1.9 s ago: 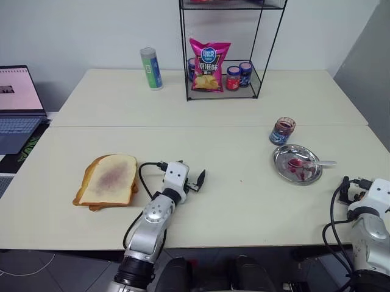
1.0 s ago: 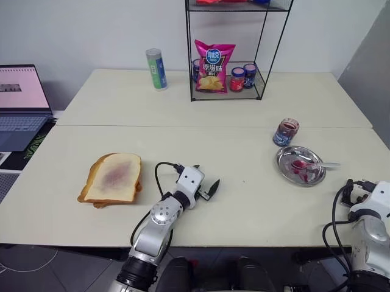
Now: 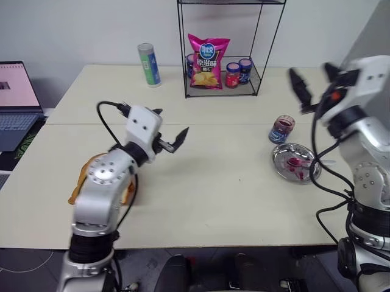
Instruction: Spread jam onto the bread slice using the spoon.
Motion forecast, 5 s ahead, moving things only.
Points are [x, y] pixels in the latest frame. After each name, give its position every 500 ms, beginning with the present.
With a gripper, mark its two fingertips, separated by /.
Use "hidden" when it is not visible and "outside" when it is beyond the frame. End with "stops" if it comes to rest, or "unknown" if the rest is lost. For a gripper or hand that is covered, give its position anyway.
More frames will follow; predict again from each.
white bread slice: [107, 180] [107, 180] [107, 180] [103, 180] [105, 179] [105, 179] [104, 179] [104, 179] [104, 179] [105, 178] [114, 177]
left gripper: [189, 127]/[163, 109] [113, 156]/[89, 148] [110, 178]/[88, 172] [105, 180]/[91, 177] [99, 178]/[94, 179] [94, 176]/[90, 178] [89, 174]/[84, 175] [94, 175]/[76, 174] [104, 179]/[87, 179] [100, 179]/[96, 181] [107, 177]/[104, 179]
right gripper: [291, 68]/[326, 63] [216, 165]/[224, 142] [210, 180]/[216, 154] [210, 182]/[215, 156] [209, 181]/[215, 155] [207, 179]/[213, 154] [205, 178]/[211, 152] [204, 177]/[210, 151] [204, 176]/[210, 151] [205, 175]/[211, 150] [207, 175]/[214, 151]

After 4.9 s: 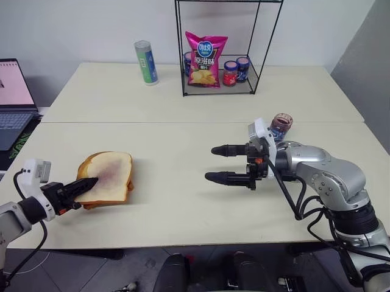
white bread slice: [105, 178] [149, 172] [193, 167] [211, 166] stops
jam-stained spoon: hidden hidden [308, 160] [308, 160] [308, 160] [308, 160] [308, 160] [305, 159] [303, 158] [304, 156] [304, 144]
left gripper: [98, 178]/[95, 180] [142, 171]/[139, 173] [186, 165]/[183, 166] [209, 165]/[199, 163] [210, 173]/[196, 157] [225, 178]/[215, 151] [251, 181]/[244, 150] [258, 181]/[249, 151] [256, 180]/[246, 150] [255, 179]/[246, 149] [255, 171]/[243, 142]
right gripper: [205, 175]/[211, 150] [218, 176]/[227, 153] [232, 177]/[244, 155] [237, 174]/[250, 152] [254, 160]/[268, 147] [303, 154]/[310, 149] [327, 155]/[330, 150] [323, 151]/[324, 144] [317, 147]/[318, 141] [317, 148]/[318, 143] [318, 137]/[320, 132]

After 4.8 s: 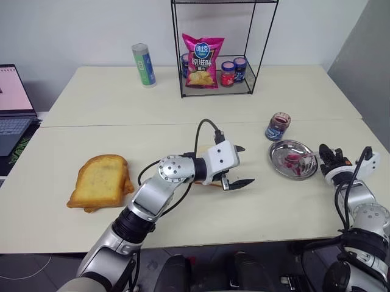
jam-stained spoon: [305, 155] [302, 128] [298, 107] [292, 111] [288, 111] [292, 112] [293, 113] [293, 112] [296, 109] [300, 108] [280, 107]
left gripper: [255, 179]/[246, 149] [254, 159]/[240, 132] [254, 142]/[235, 119] [254, 142]/[235, 118] [253, 141]/[234, 118] [253, 139]/[234, 116] [252, 138]/[233, 116] [252, 139]/[233, 116] [252, 139]/[233, 116] [253, 139]/[234, 116] [238, 146]/[219, 123]
right gripper: [321, 150]/[322, 145] [315, 118]/[316, 113] [307, 94]/[309, 88] [295, 100]/[296, 95] [294, 103]/[294, 97] [301, 105]/[303, 98] [303, 107]/[305, 101] [305, 106]/[306, 99] [311, 102]/[313, 95] [317, 100]/[319, 94] [299, 96]/[301, 90]

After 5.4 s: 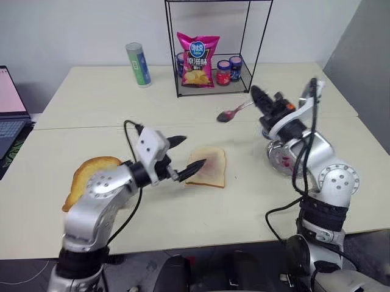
jam-stained spoon: [235, 111] [216, 148] [220, 147] [216, 150] [212, 163] [216, 160] [222, 149] [218, 158] [227, 152] [227, 147] [284, 150]
left gripper: [206, 159]/[186, 137] [192, 198]/[172, 178] [196, 190]/[175, 169] [197, 186]/[177, 164] [196, 192]/[175, 171] [197, 189]/[176, 167] [199, 184]/[178, 163] [199, 184]/[179, 163] [199, 184]/[179, 162] [198, 179]/[179, 157] [235, 176]/[224, 149]
right gripper: [252, 92]/[253, 86] [219, 130]/[220, 126] [220, 131]/[221, 127] [224, 132]/[225, 128] [218, 148]/[219, 144] [221, 144]/[223, 141] [229, 132]/[230, 128] [224, 140]/[225, 136] [233, 135]/[234, 131] [232, 127]/[233, 123] [293, 134]/[295, 129]

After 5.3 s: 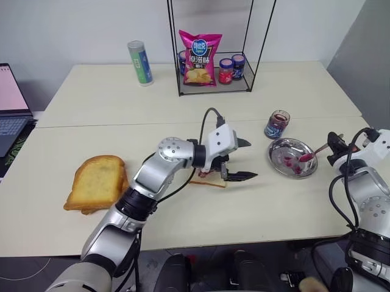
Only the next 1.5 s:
jam-stained spoon: [318, 151] [311, 154] [305, 154] [300, 153]
left gripper: [258, 175]/[251, 145] [261, 172]/[255, 143] [252, 167]/[244, 139] [229, 159]/[222, 133]
right gripper: [329, 139]/[331, 133] [323, 142]/[326, 134] [334, 132]/[337, 124] [323, 114]/[352, 114]

